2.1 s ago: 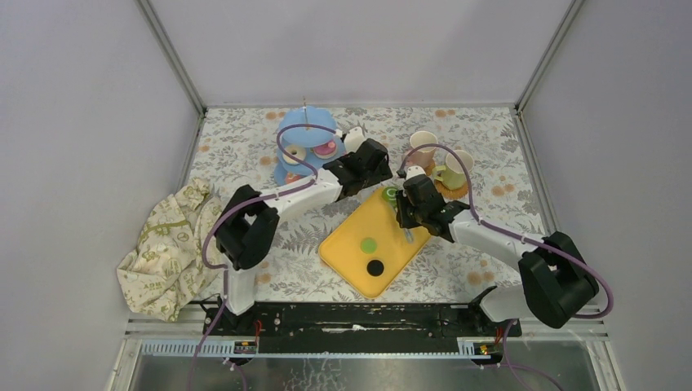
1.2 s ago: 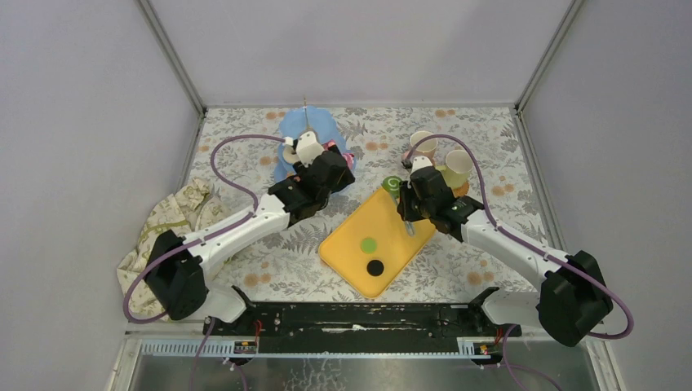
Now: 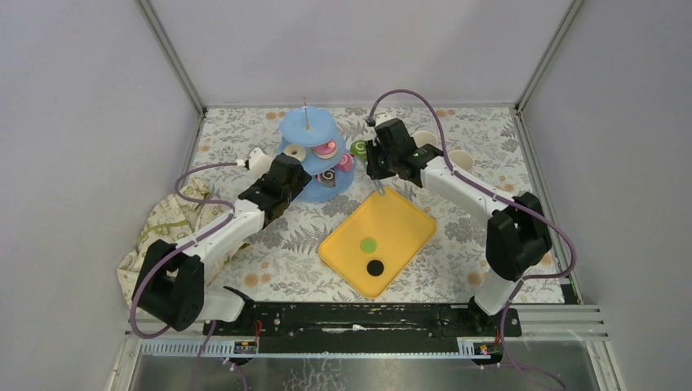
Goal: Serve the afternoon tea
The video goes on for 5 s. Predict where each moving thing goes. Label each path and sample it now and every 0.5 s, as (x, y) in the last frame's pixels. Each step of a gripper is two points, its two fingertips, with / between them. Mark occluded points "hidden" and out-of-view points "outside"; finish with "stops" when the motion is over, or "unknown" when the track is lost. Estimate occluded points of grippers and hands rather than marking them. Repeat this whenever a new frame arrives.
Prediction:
robot's left gripper: (288, 190)/(303, 173) (295, 183)/(306, 167) (299, 177)/(306, 167) (301, 176)/(304, 172) (299, 176)/(301, 172) (287, 176)/(290, 172) (281, 173)/(284, 169) (278, 167)/(280, 164) (278, 170)/(284, 162) (283, 177)/(289, 169) (291, 176)/(296, 169)

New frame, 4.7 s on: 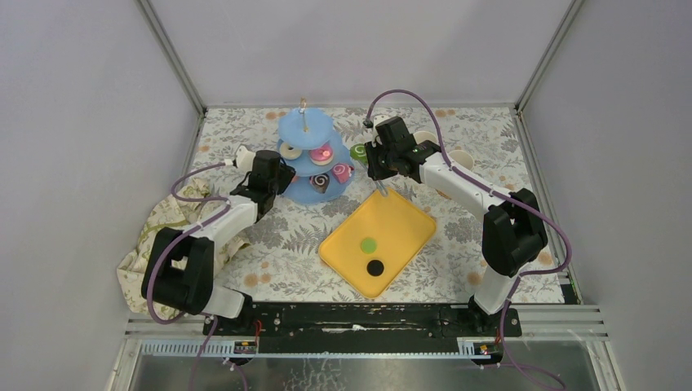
green swirl roll cake: (359, 152) (359, 152) (359, 152) (359, 152) (358, 149) (355, 145) (351, 142) (344, 139) (337, 132) (331, 131) hidden
light blue tongs: (373, 174) (373, 174) (373, 174) (373, 173) (372, 170) (370, 167) (366, 165) (359, 160) (351, 152) (344, 145) (340, 144)
robot's left gripper: (286, 177)/(291, 168) (293, 176)/(297, 171) (294, 172)/(295, 169) (290, 169)/(291, 167) (282, 165)/(283, 163) (280, 162)/(284, 157) (275, 167)/(283, 155) (269, 161)/(276, 149) stops
robot's right gripper: (370, 174)/(375, 172) (369, 174)/(375, 172) (369, 174)/(375, 173) (370, 175)/(375, 173) (369, 172)/(374, 171) (365, 166)/(371, 164) (362, 166)/(367, 164) (354, 160)/(359, 159) (345, 151)/(350, 149) (338, 150)/(343, 148) (331, 148)/(337, 146)

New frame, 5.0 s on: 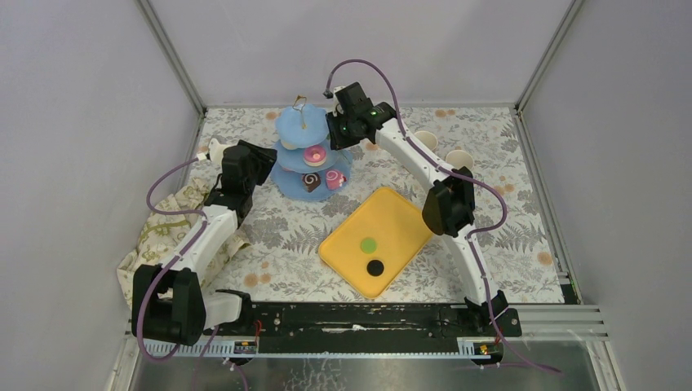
light blue tongs: (339, 144) (339, 148) (342, 152) (342, 152) (343, 153) (347, 156) (354, 163) (368, 190) (384, 223) (390, 240) (390, 242)
robot's left gripper: (267, 163)/(274, 150) (267, 164)/(274, 150) (267, 164)/(274, 150) (266, 164)/(274, 150) (266, 164)/(274, 151) (266, 164)/(273, 151) (265, 165)/(273, 152) (270, 166)/(279, 153) (285, 179)/(295, 168) stops
robot's right gripper: (331, 148)/(337, 146) (329, 151)/(339, 147) (330, 155)/(340, 152) (331, 155)/(342, 152) (332, 155)/(343, 152) (336, 156)/(346, 152) (345, 166)/(356, 163) (374, 211)/(384, 207) (388, 239)/(399, 236) (385, 244)/(398, 240) (387, 245)/(403, 241)

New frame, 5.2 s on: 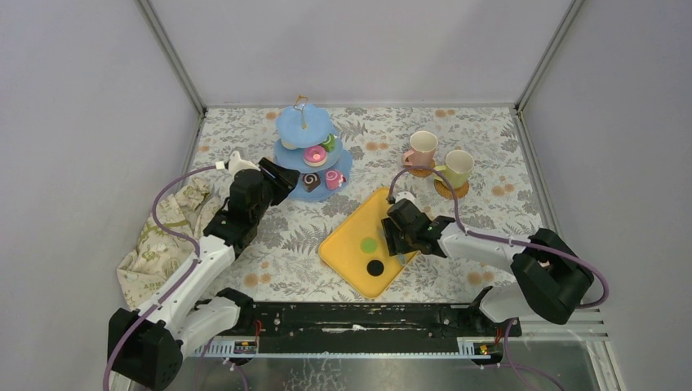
light blue tongs: (391, 243) (392, 244) hidden hidden (389, 251) hidden hidden (396, 289) (393, 296) stops
robot's right gripper: (389, 248)/(406, 243) (387, 247)/(403, 244) (385, 246)/(401, 243) (382, 245)/(398, 243) (388, 245)/(397, 244) (394, 244)/(401, 243) (396, 267)/(402, 265) (391, 292)/(397, 290) (389, 301)/(398, 298) (388, 300)/(397, 297) (383, 295)/(394, 291)

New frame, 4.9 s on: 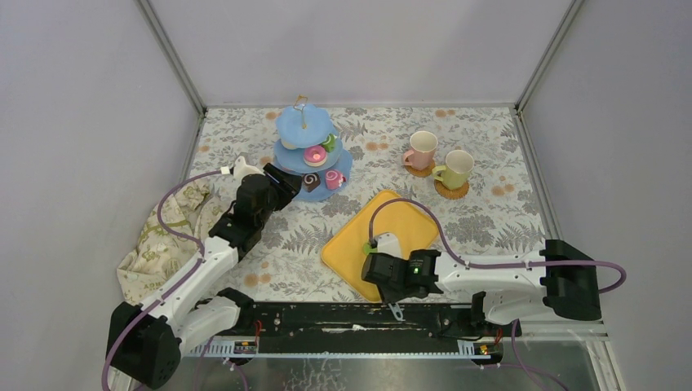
light blue tongs: (387, 295) (390, 295) (392, 297) (391, 291) (388, 288) (386, 283) (385, 279) (386, 276) (387, 273) (387, 273) (383, 268)
robot's right gripper: (382, 296)/(393, 292) (387, 298)/(397, 293) (388, 301)/(399, 297) (385, 297)/(396, 292) (384, 292)/(395, 287) (384, 288)/(394, 283) (377, 282)/(390, 276) (379, 279)/(394, 273) (381, 280)/(398, 273) (383, 279)/(395, 274) (383, 279)/(393, 276)

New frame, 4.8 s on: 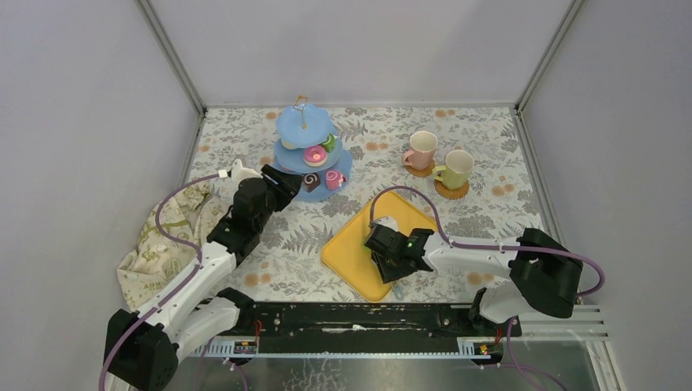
light blue tongs: (386, 272) (376, 261) (366, 249) (331, 202) (303, 163) (302, 160) (301, 158) (297, 166) (278, 219) (276, 235) (277, 237)
robot's left gripper: (291, 187)/(301, 176) (285, 186)/(296, 175) (280, 188)/(292, 176) (276, 191)/(288, 179) (274, 201)/(285, 189) (274, 202)/(285, 189) (275, 202)/(286, 190) (276, 202)/(286, 190) (276, 202)/(287, 190) (268, 203)/(280, 189) (266, 218)/(283, 204)
robot's right gripper: (383, 278)/(394, 275) (385, 283)/(394, 280) (370, 264)/(379, 260) (320, 200)/(330, 196) (298, 159)/(307, 156) (293, 156)/(302, 154) (293, 149)/(304, 146) (292, 150)/(306, 147) (292, 150)/(304, 147) (300, 181)/(316, 175) (337, 205)/(356, 198)

